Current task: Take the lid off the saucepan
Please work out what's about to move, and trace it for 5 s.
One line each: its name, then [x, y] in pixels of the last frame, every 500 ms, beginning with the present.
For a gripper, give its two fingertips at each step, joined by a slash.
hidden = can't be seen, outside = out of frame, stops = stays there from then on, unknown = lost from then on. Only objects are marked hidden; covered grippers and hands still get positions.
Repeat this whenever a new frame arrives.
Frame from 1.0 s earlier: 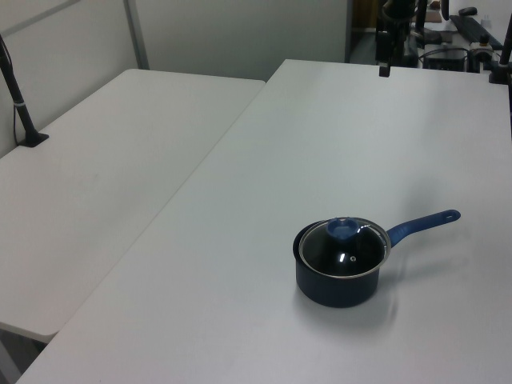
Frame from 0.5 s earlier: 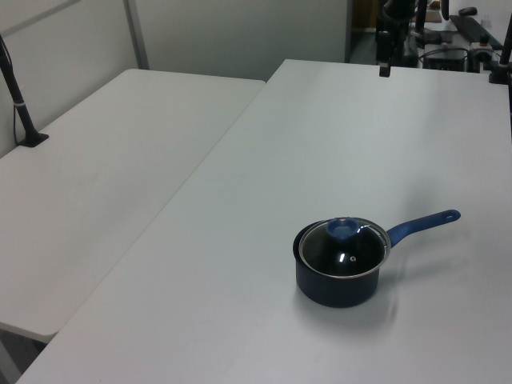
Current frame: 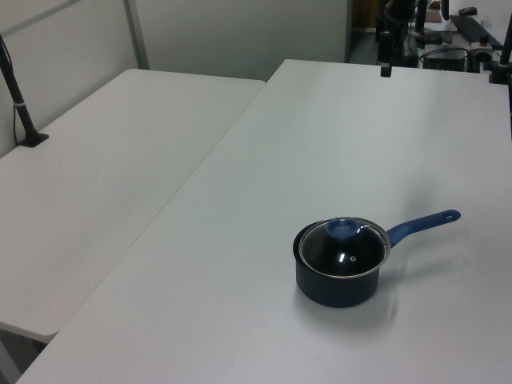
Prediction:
gripper: [397, 59]/[387, 77] [392, 61]/[383, 79] [379, 67]/[372, 84] [371, 93]/[366, 113] [364, 139]/[363, 163] [350, 187]/[353, 215] [345, 192]/[347, 221] [344, 191]/[346, 219] [343, 189]/[345, 217] [343, 197]/[346, 224] [344, 210]/[346, 238]

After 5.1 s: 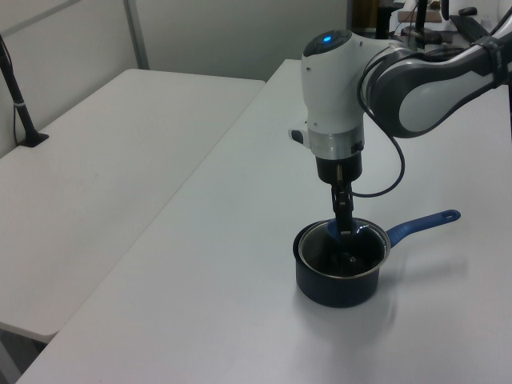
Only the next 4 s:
glass lid with blue knob: [344, 247] [343, 248] [341, 249] [342, 223] [342, 164] [355, 167] [358, 175] [358, 181] [358, 181]
gripper: [344, 212]/[346, 240] [344, 222]/[347, 246] [343, 227]/[345, 247] [343, 201]/[344, 220] [346, 142]/[345, 157] [362, 155]/[358, 169] [362, 158]/[359, 172] [360, 146]/[353, 168] [372, 81]/[361, 101]

